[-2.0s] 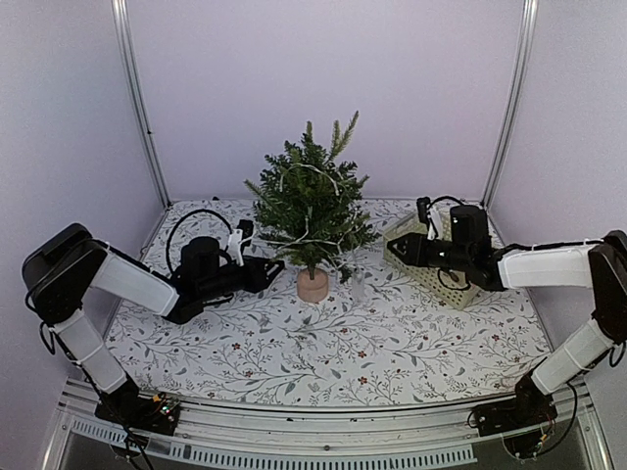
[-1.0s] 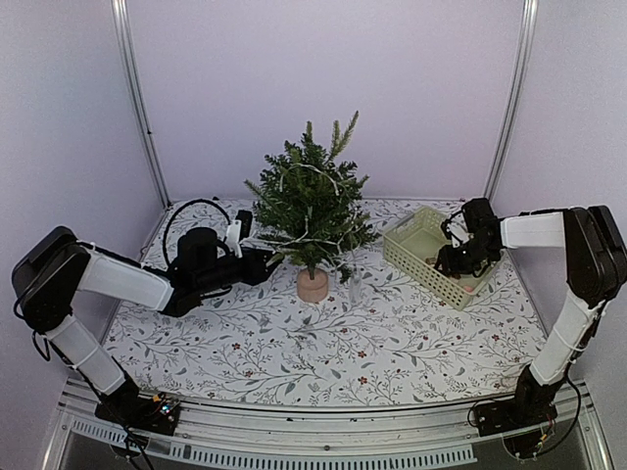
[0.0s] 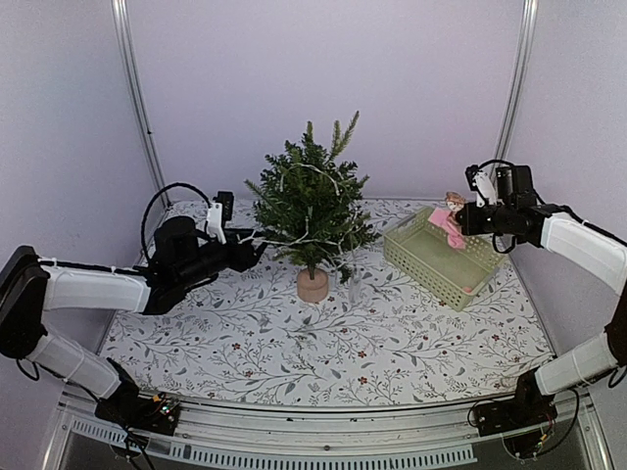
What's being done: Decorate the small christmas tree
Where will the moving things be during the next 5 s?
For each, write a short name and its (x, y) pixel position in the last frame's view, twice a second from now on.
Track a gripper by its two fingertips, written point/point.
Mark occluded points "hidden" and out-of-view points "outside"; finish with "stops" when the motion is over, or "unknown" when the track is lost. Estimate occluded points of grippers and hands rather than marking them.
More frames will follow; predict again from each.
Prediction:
pink snowman doll ornament: (451, 221) (417, 233) (387, 272) (365, 289) (349, 290) (353, 232) (350, 215) stops
robot's left gripper: (256, 232)/(270, 235) (250, 220)/(263, 231) (279, 233)/(288, 250) (239, 222)/(252, 241) (267, 250)/(272, 267) (274, 180)/(283, 196) (296, 158)/(304, 170) (302, 165)/(310, 175) (305, 165)/(312, 175) (305, 163)/(313, 174) (307, 160)/(315, 170)
robot's right gripper: (456, 216)/(456, 216) (424, 230)/(425, 230) (395, 271)/(395, 271) (378, 278)/(378, 277) (356, 291)/(356, 290) (365, 228)/(366, 227) (359, 214)/(359, 214) (362, 210)/(362, 209) (356, 206)/(356, 205) (357, 206)/(357, 205) (362, 210)/(362, 209)

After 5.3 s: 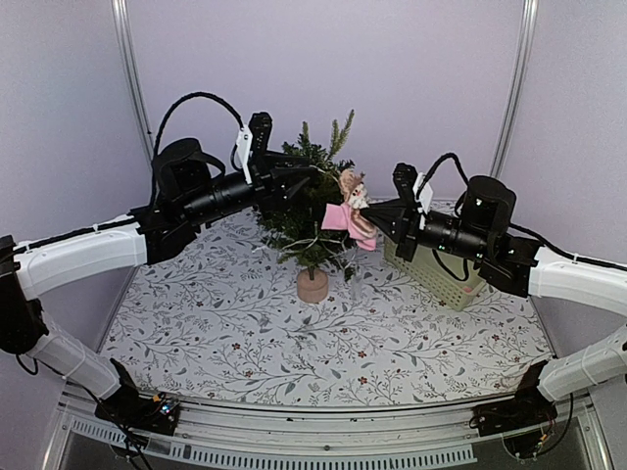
robot's left gripper: (309, 161)/(316, 171) (310, 155)/(316, 164) (320, 152)/(325, 160) (323, 158)/(324, 161) (316, 160)/(321, 168) (319, 164)/(319, 165) (318, 170)/(318, 170) (320, 168)/(320, 168) (321, 174)/(321, 174) (321, 174)/(321, 174) (325, 170)/(325, 170)

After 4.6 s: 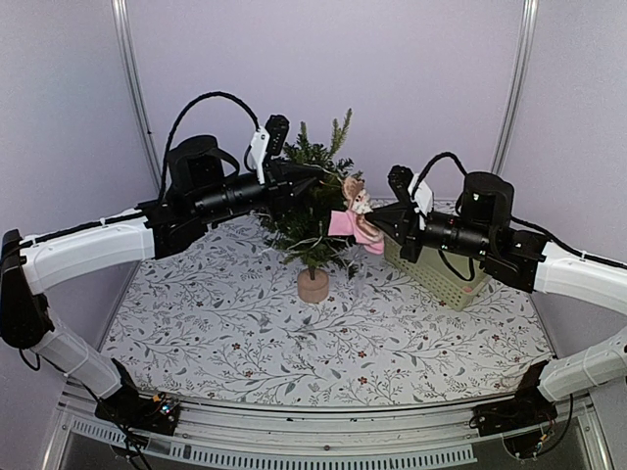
pink snowman doll ornament: (357, 217) (359, 211) (361, 206) (360, 212) (354, 225) (352, 229) stops
robot's left gripper: (322, 173)/(322, 173) (325, 169)/(325, 169) (329, 165)/(329, 165) (328, 168)/(328, 168) (325, 167)/(331, 174) (309, 154)/(325, 170) (265, 150)/(285, 167) (228, 218)/(245, 225) (228, 253)/(244, 257) (233, 244)/(249, 247) (234, 243)/(248, 246)
robot's right gripper: (367, 215)/(367, 215) (370, 208)/(371, 207) (372, 202)/(372, 201) (370, 211)/(370, 210) (359, 225)/(359, 225) (355, 237)/(364, 221) (382, 222)/(398, 200) (406, 225)/(422, 219) (439, 230)/(453, 231) (438, 267)/(451, 269) (407, 255)/(420, 253)

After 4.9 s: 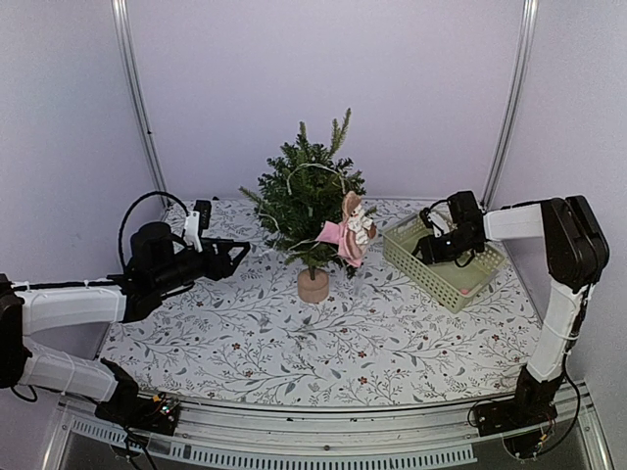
gold berry sprig: hidden hidden hidden hidden hidden (418, 256) (419, 257) (419, 258) (417, 256) (419, 237) (424, 210)
robot's left gripper: (234, 243)/(249, 246) (234, 236)/(249, 238) (234, 231)/(249, 234) (235, 226)/(249, 230) (235, 227)/(250, 230) (235, 226)/(250, 230) (232, 218)/(248, 223) (228, 211)/(244, 216) (227, 209)/(243, 215) (227, 209)/(243, 215) (222, 200)/(237, 209)
robot's right gripper: (412, 258)/(425, 256) (403, 261)/(413, 259) (425, 258)/(425, 258) (408, 249)/(419, 245) (395, 265)/(407, 258) (418, 252)/(418, 252) (430, 241)/(430, 241) (419, 250)/(432, 246) (420, 262)/(432, 259) (424, 260)/(424, 259) (432, 225)/(432, 225)

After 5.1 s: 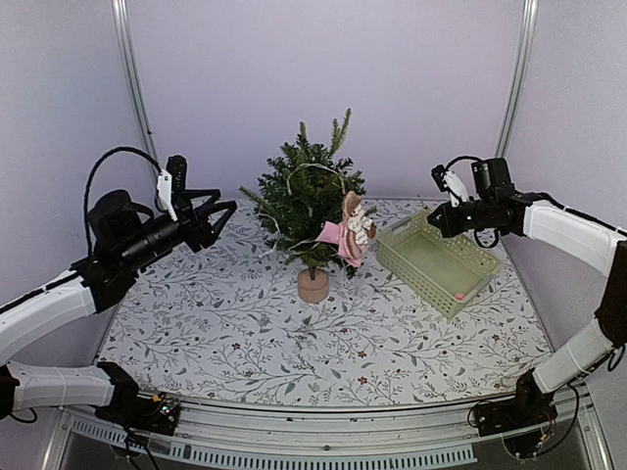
gold berry sprig: (424, 206) (410, 208) (394, 248) (378, 287) (367, 309) (344, 263) (349, 247) (352, 245) (354, 236) (384, 193) (400, 154)
robot's left gripper: (221, 194)/(236, 206) (270, 202)/(281, 236) (357, 288)/(357, 320) (353, 295)/(352, 317) (349, 306)/(349, 306) (320, 257)/(320, 257) (334, 256)/(334, 256) (336, 251)/(336, 252) (339, 252)/(339, 252) (294, 194)/(322, 249) (257, 172)/(289, 208)
robot's right gripper: (428, 220)/(428, 219) (416, 227)/(416, 227) (379, 308)/(379, 307) (376, 323)/(376, 322) (375, 328)/(374, 305) (404, 257)/(402, 223) (378, 240)/(373, 218) (364, 237)/(362, 227) (362, 229)/(362, 228) (408, 171)/(408, 170) (410, 138)/(410, 138)

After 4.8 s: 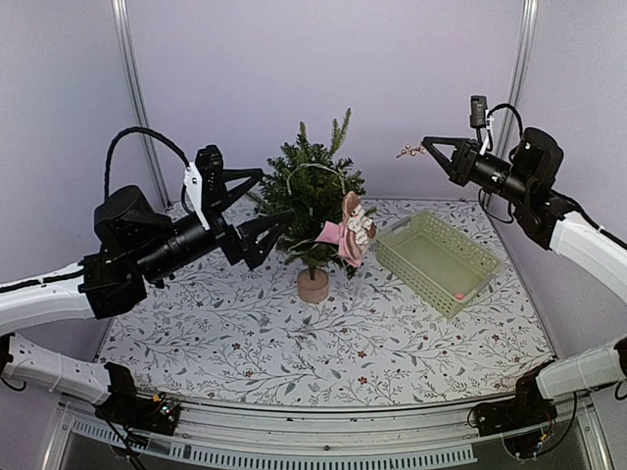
gold berry sprig: (411, 151) (375, 161) (351, 169) stops
small pink ornament: (459, 296) (459, 296) (459, 296) (459, 296) (459, 296) (459, 296) (459, 296) hidden hidden hidden (413, 307)
light green perforated basket: (437, 261) (437, 261) (437, 261) (437, 261) (437, 261) (437, 261) (437, 261) (438, 262) (441, 264) (438, 269) (431, 277)
robot's left gripper: (262, 173)/(293, 213) (258, 174)/(290, 207) (263, 178)/(293, 211) (262, 180)/(293, 213) (262, 180)/(292, 212) (265, 183)/(295, 216) (264, 196)/(292, 230) (247, 204)/(273, 238) (237, 202)/(263, 236) stops
robot's right gripper: (424, 142)/(424, 142) (381, 143)/(381, 143) (355, 166)/(355, 166) (347, 173)/(349, 171) (357, 162)/(362, 157) (396, 176)/(405, 174) (435, 252)/(452, 249) (443, 291)/(462, 286) (448, 302)/(459, 299) (455, 299)/(456, 299) (402, 303)/(402, 303)

